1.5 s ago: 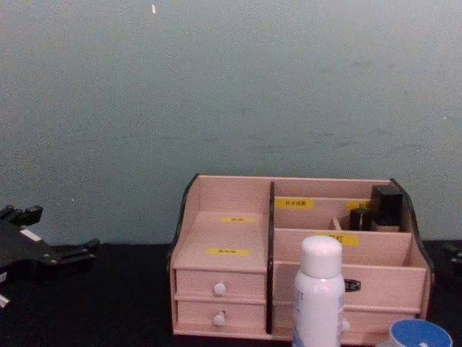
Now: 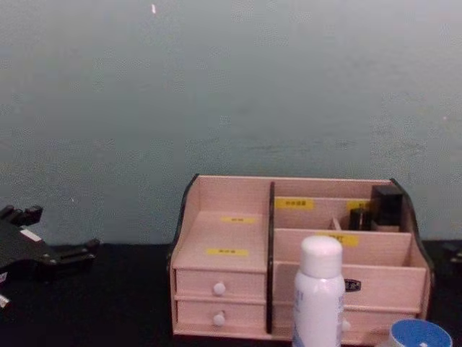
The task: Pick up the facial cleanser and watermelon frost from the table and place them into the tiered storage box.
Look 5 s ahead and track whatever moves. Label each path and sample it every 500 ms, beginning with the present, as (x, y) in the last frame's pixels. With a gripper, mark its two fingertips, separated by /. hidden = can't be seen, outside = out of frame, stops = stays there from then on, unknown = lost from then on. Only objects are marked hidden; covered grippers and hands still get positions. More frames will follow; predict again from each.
robot's right gripper: (451, 251)/outside (451, 251)/outside (449, 248)/outside (459, 232)/outside (443, 247)/outside (403, 290)/(444, 240) (359, 305)/(399, 259) (320, 313)/(361, 270) (300, 314)/(342, 276) (290, 317)/(332, 280) (291, 317)/(333, 280)

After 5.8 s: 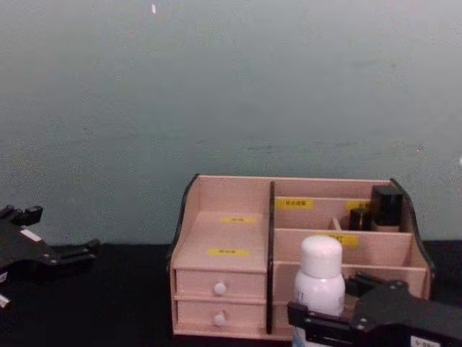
white spray bottle: (318, 317) (319, 317) (319, 317) (322, 294) (325, 245) (327, 180) (326, 155) (323, 161) (322, 170) (320, 180) (318, 193)
robot's right gripper: (294, 313)/(329, 282) (299, 308)/(324, 286) (299, 308)/(324, 286) (300, 300)/(325, 278) (306, 236)/(331, 218) (308, 165)/(335, 153) (308, 146)/(335, 136) (307, 153)/(334, 144) (306, 162)/(333, 153) (304, 172)/(330, 163) (302, 187)/(328, 177)

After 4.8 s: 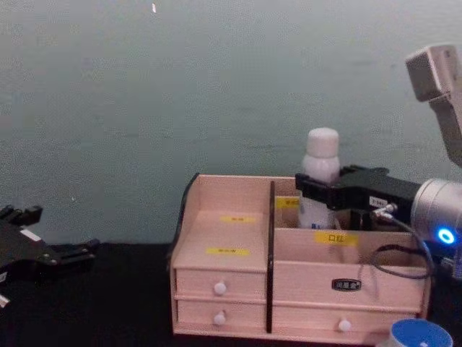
white spray bottle: (319, 189) (318, 200) (318, 201) (314, 207) stops
robot's right gripper: (302, 181)/(328, 171) (302, 193)/(328, 183) (302, 193)/(328, 184) (296, 196)/(336, 182) (298, 182)/(343, 165) (333, 180)/(378, 156) (383, 229)/(426, 197) (412, 312)/(451, 271) (413, 339)/(452, 299) outside/(447, 313) outside/(441, 317)

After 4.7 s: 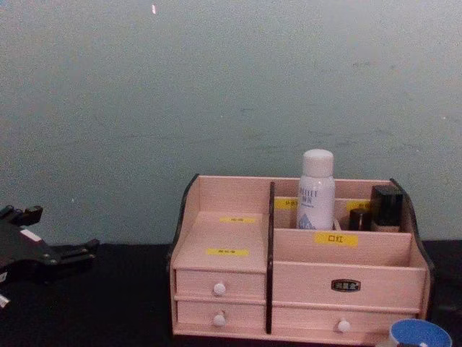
frosted jar with blue lid: (414, 346) (414, 346) (414, 346) (414, 346) (415, 346) (415, 346) (416, 346) (415, 346) (411, 346) (382, 316) (339, 268)
robot's right gripper: outside/(444, 316) outside/(441, 317) outside/(439, 320) outside/(439, 322) outside/(439, 322) outside/(432, 326) outside/(432, 326) outside/(432, 326) (402, 343)/(428, 316) (377, 315)/(402, 287) (328, 257)/(352, 229)

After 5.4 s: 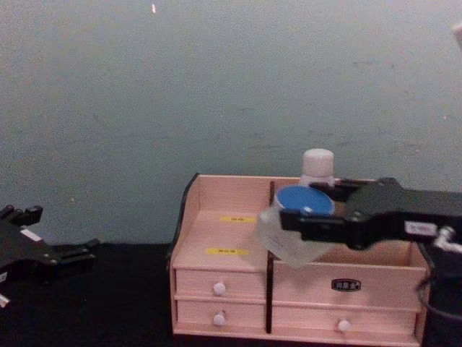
frosted jar with blue lid: (299, 226) (277, 218) (255, 210) (233, 202) (230, 214) (232, 218) stops
robot's right gripper: (286, 217)/(312, 192) (239, 195)/(268, 175) (218, 192)/(248, 176) (217, 193)/(247, 179) (214, 205)/(244, 192) (216, 208)/(246, 194) (216, 208)/(246, 194) (211, 211)/(252, 192) (215, 184)/(258, 165) (269, 208)/(307, 178) (373, 262)/(409, 222)

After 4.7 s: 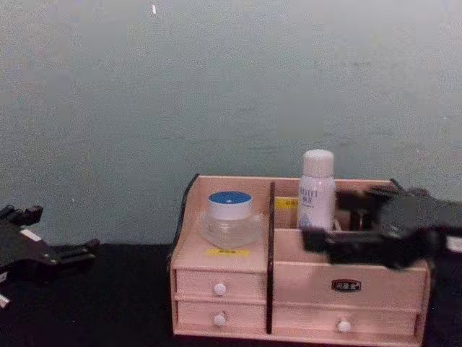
robot's right gripper: (309, 240)/(343, 201) (417, 244)/(460, 210) outside outside stops

